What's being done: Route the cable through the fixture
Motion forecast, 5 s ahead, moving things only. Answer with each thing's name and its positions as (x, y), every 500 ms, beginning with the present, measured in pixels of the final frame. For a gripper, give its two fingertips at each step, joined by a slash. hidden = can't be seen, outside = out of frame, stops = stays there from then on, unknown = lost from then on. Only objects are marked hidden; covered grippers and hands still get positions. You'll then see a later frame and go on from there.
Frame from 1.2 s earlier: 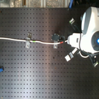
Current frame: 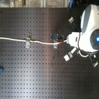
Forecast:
white cable with colored markers: (37, 42) (37, 42) (37, 42) (38, 42) (39, 41) (38, 41) (38, 42) (40, 42) (38, 42) (37, 42) (40, 42)
robot's right gripper: (77, 44)/(78, 44) (78, 44)/(79, 44) (79, 44)/(80, 44) (81, 45)/(82, 45) (84, 44)/(85, 43) (80, 43)/(81, 42) (83, 42)/(84, 42) (85, 41)/(85, 40) (79, 42)/(80, 42) (80, 42)/(81, 41) (85, 40)/(85, 39)

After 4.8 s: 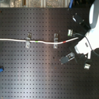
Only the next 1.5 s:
white cable with colored markers: (40, 42) (40, 42) (38, 42) (37, 42)
robot's right gripper: (84, 41)/(85, 40) (83, 40)/(84, 40) (79, 41)/(80, 40) (78, 40)/(78, 39)

